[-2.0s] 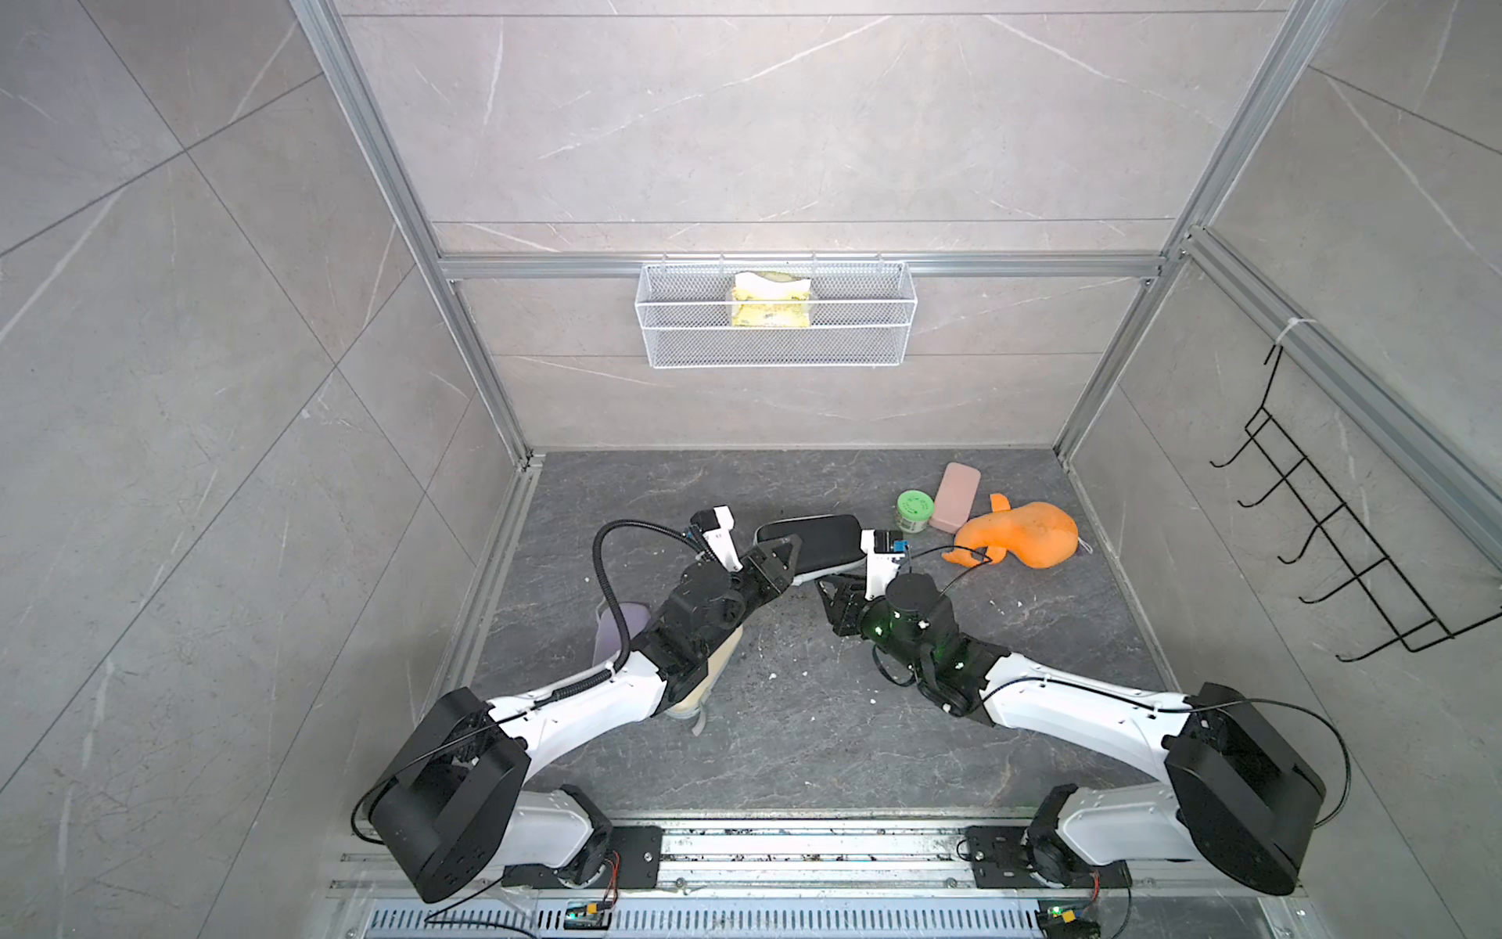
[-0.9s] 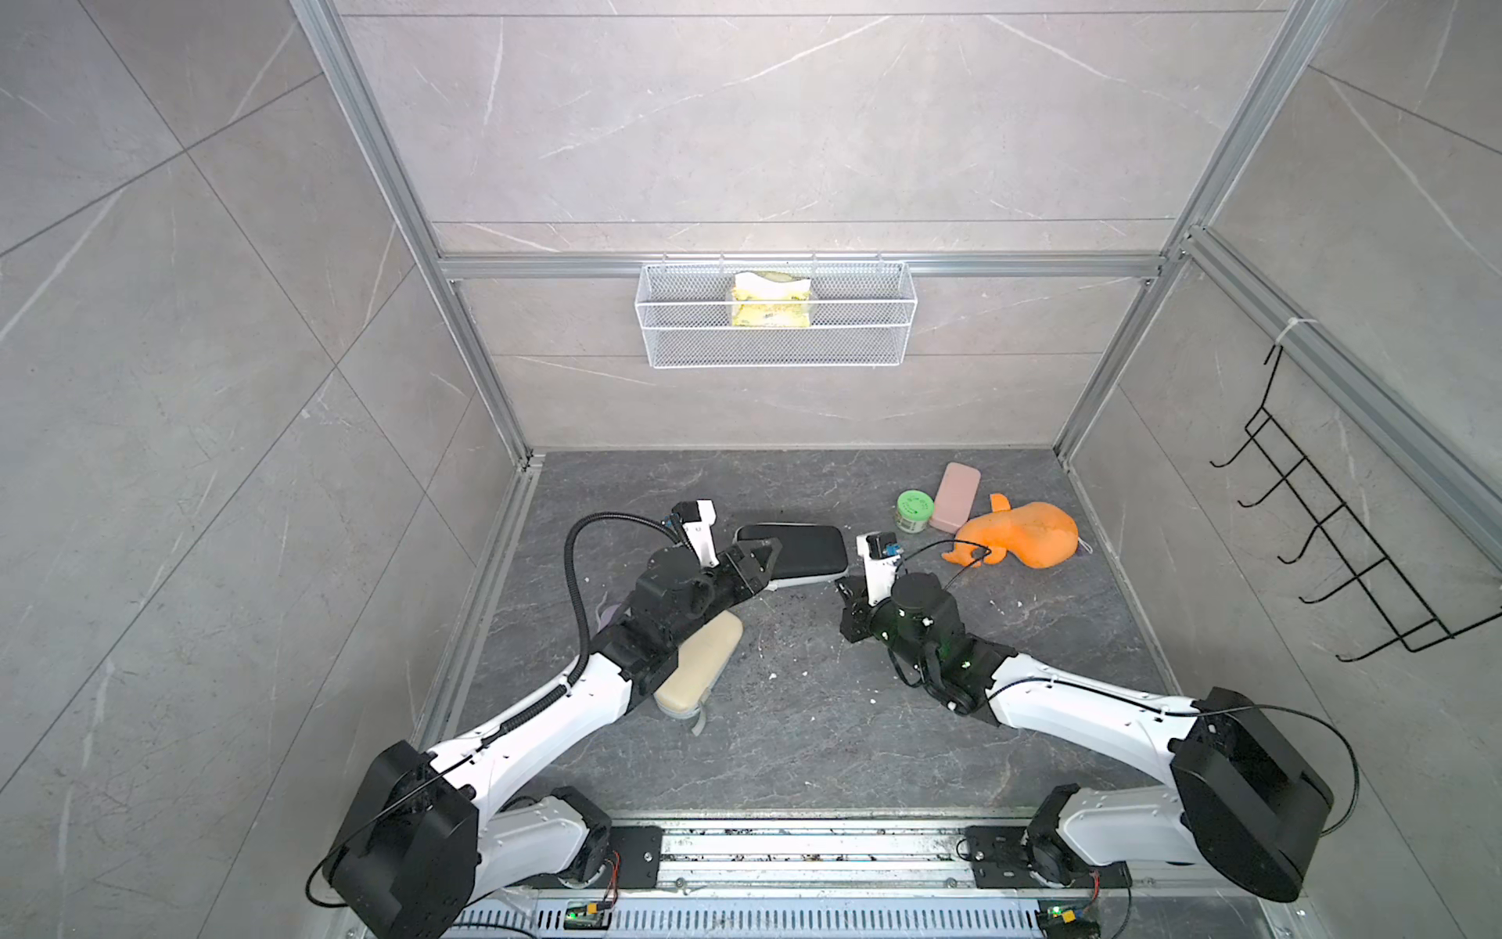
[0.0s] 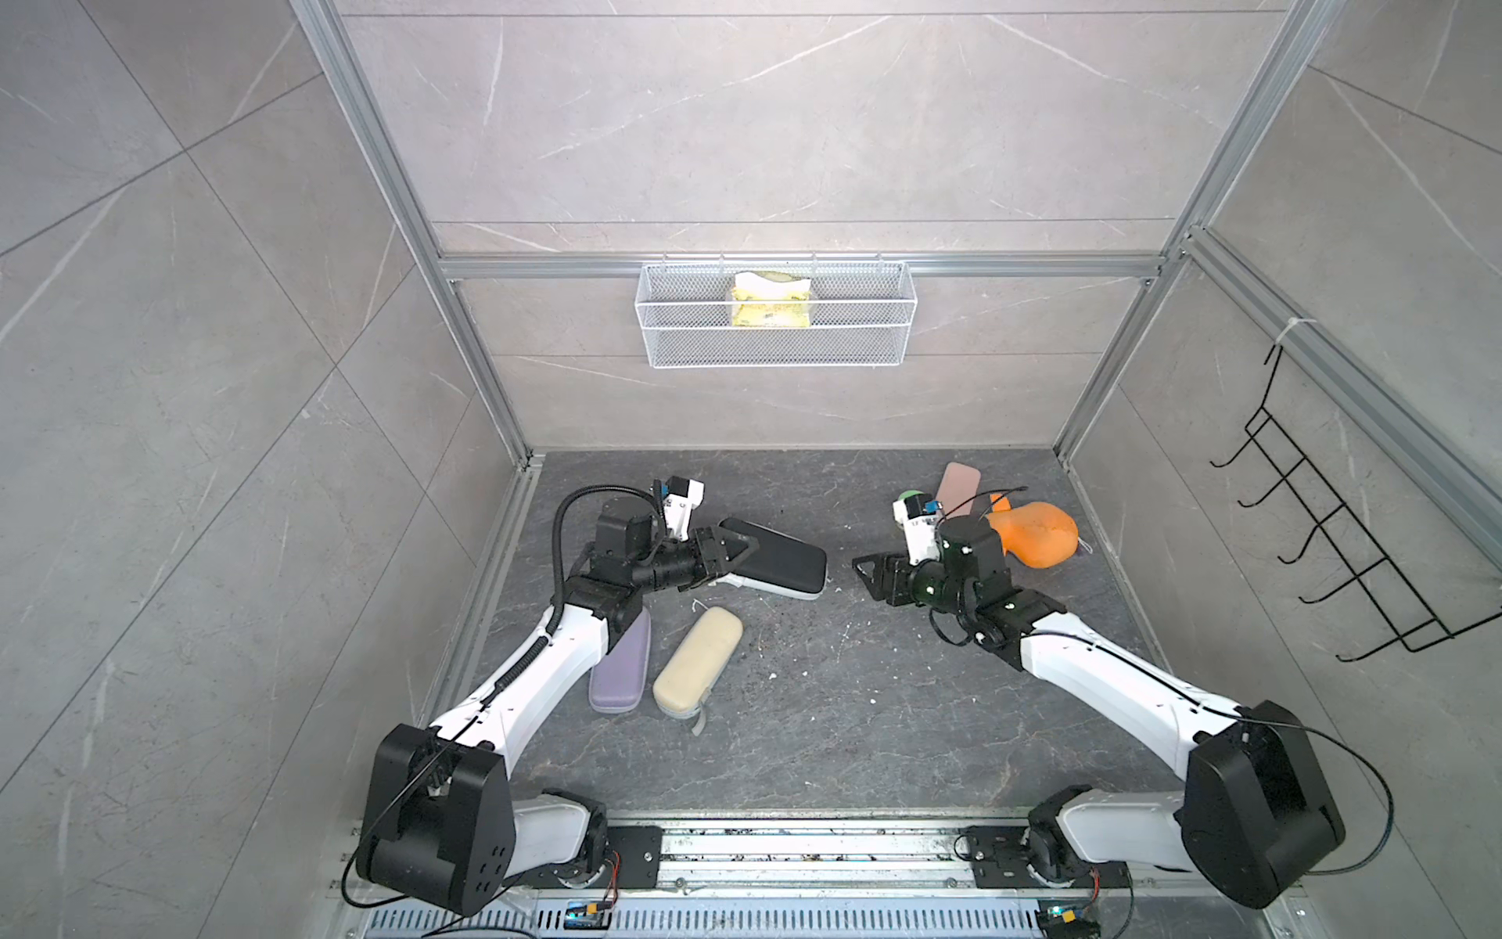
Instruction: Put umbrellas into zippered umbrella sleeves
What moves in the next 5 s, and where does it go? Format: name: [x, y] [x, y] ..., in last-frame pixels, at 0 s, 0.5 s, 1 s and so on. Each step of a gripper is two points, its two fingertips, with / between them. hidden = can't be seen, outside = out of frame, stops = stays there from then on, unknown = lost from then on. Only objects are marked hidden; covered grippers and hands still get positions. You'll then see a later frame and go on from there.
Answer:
robot's left gripper: [747, 551]/[758, 545] [758, 546]/[766, 541] [755, 539]/[768, 525] [719, 559]/[741, 533] [762, 544]/[770, 533] [734, 527]/[741, 518] [759, 531]/[765, 523] [761, 528]/[767, 520] [767, 544]/[772, 535] [780, 566]/[788, 553] [793, 571]/[798, 564]
robot's right gripper: [852, 564]/[881, 560] [817, 563]/[827, 574] [817, 551]/[817, 557] [819, 549]/[822, 558] [788, 559]/[790, 572] [819, 580]/[837, 579] [787, 605]/[805, 588] [785, 591]/[787, 590] [799, 574]/[800, 572] [802, 573]/[804, 572] [799, 536]/[801, 534]

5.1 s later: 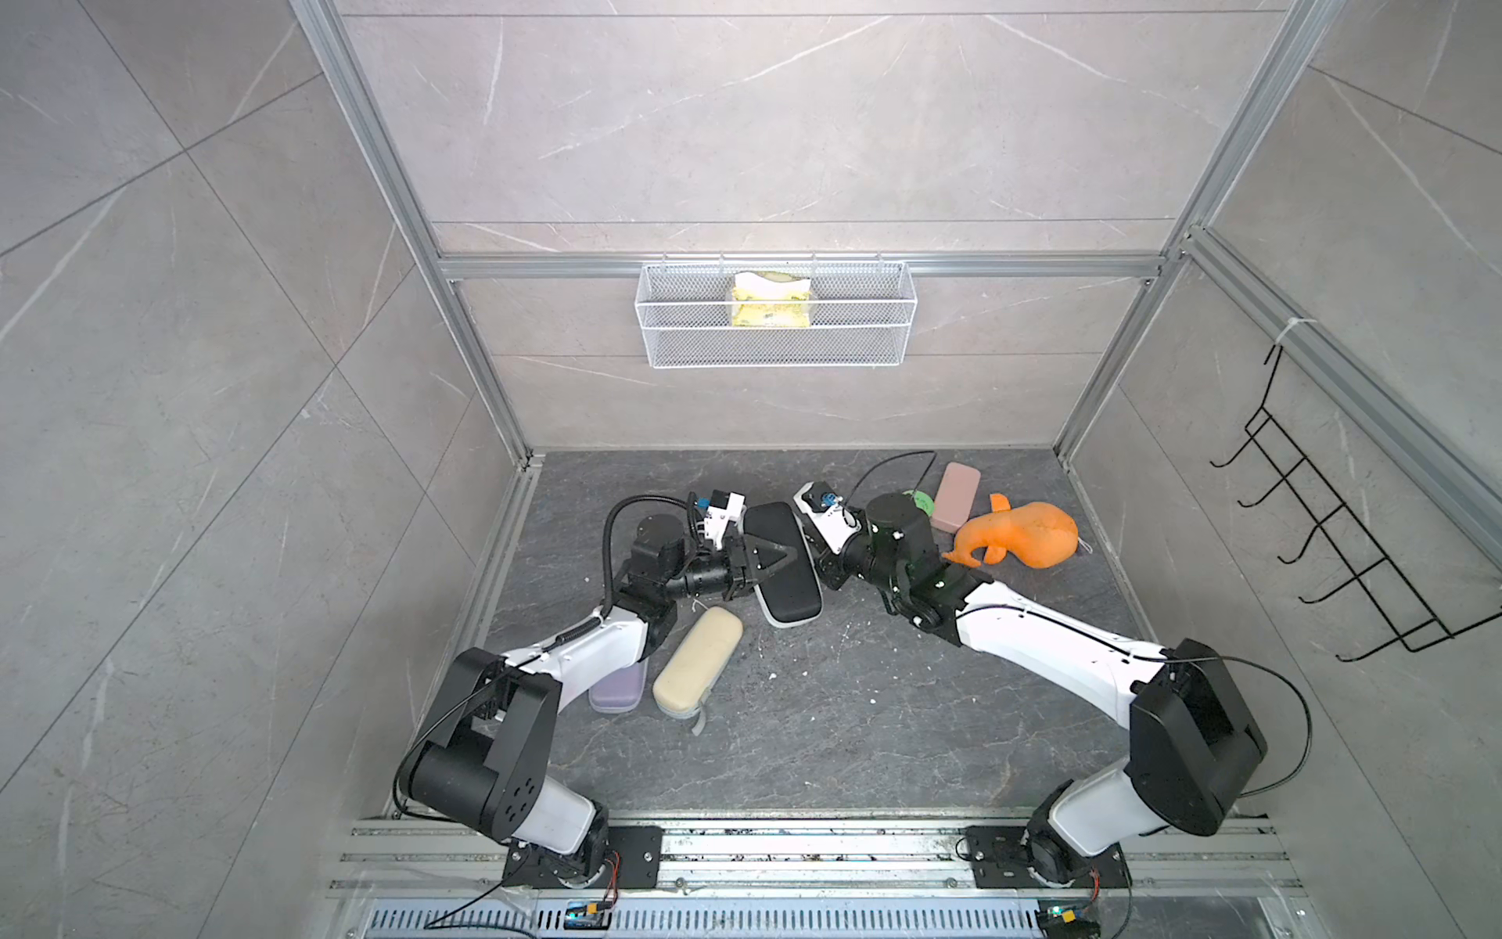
black zippered umbrella sleeve: [781, 563] [789, 580] [796, 594] [793, 594] [782, 579] [784, 548] [786, 542] [765, 537] stops
robot's left gripper: [794, 565]/[799, 558] [797, 553]/[802, 547] [806, 594]/[814, 590] [806, 599]/[814, 596] [759, 575]/[781, 566] [750, 589]/[769, 568] [764, 553]/[770, 543] [735, 543]/[741, 533] stops
robot's right gripper: [799, 529]/[800, 527] [798, 509]/[813, 496] [815, 528]/[833, 516] [797, 556]/[801, 555] [798, 525]/[802, 529] [823, 516]/[826, 527] [818, 525]/[819, 537] [842, 556]/[854, 562] [807, 564]/[822, 557] stops

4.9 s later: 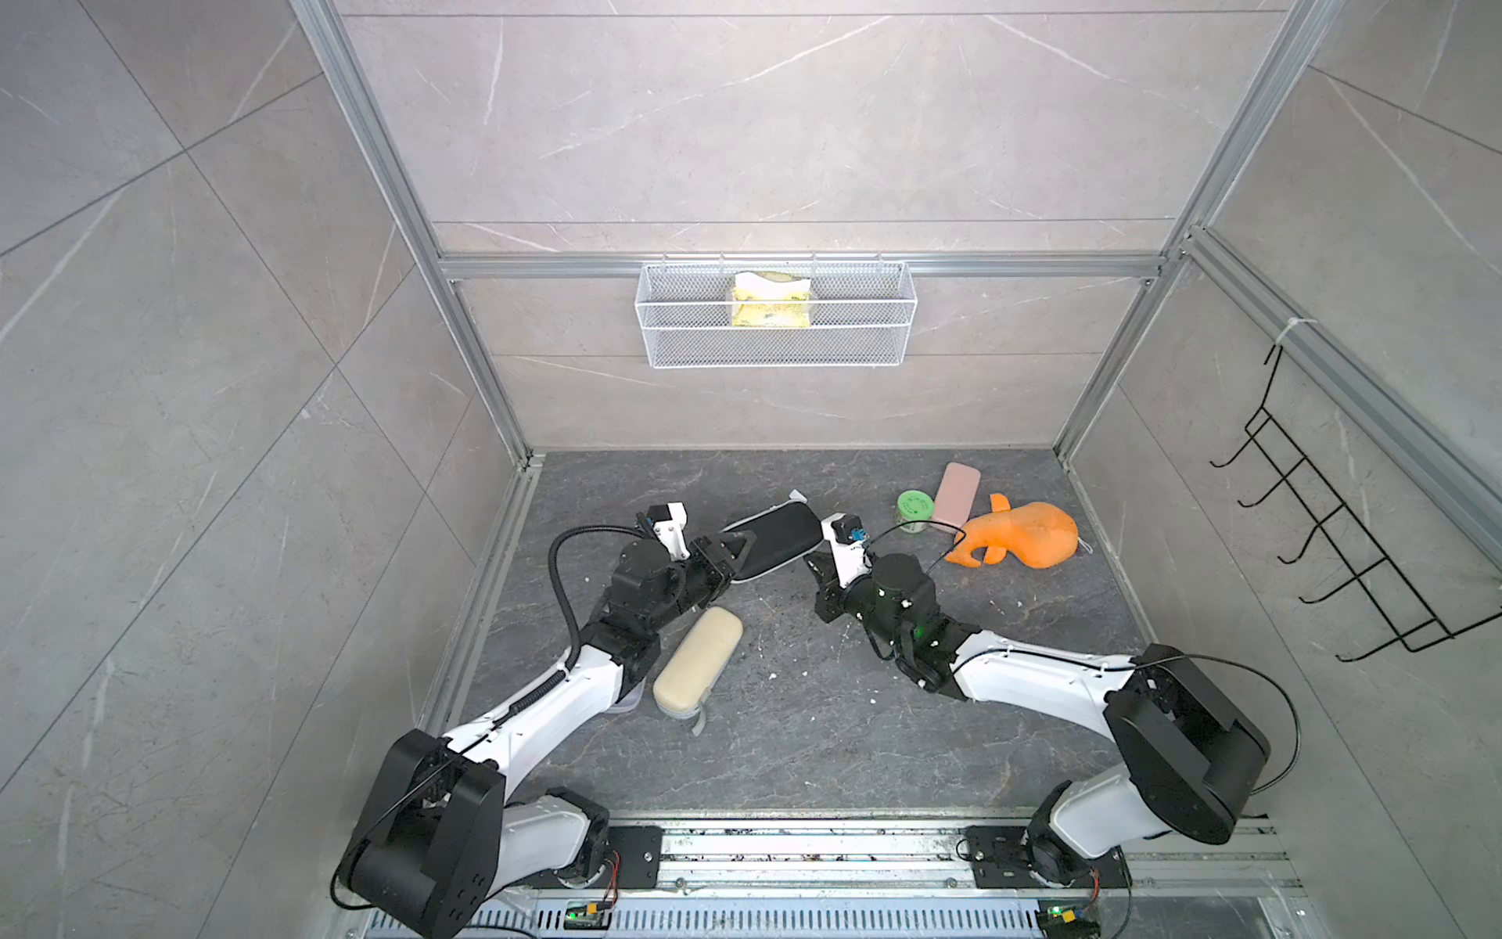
black zippered umbrella sleeve: [770, 540] [760, 547] [770, 549] [780, 594] [808, 625] [836, 650] [812, 634] stops
robot's left gripper: [745, 546]/[751, 535] [733, 551]/[740, 540] [748, 552]/[755, 544] [754, 588]/[762, 578] [796, 632]/[809, 624] [792, 660]/[825, 634] [760, 656]/[797, 633] [637, 581]/[692, 572] [548, 628]/[604, 612] [577, 606]/[630, 602] [553, 595]/[610, 583]
robot's right gripper: [806, 555]/[808, 554] [818, 542]/[819, 541] [817, 524]/[818, 523] [832, 516]/[854, 500] [845, 576]/[872, 584] [829, 628]/[863, 642] [812, 629]/[848, 634] [926, 543]/[983, 540] [967, 560]/[1020, 565] [955, 554]/[1007, 553] [947, 587]/[1003, 587]

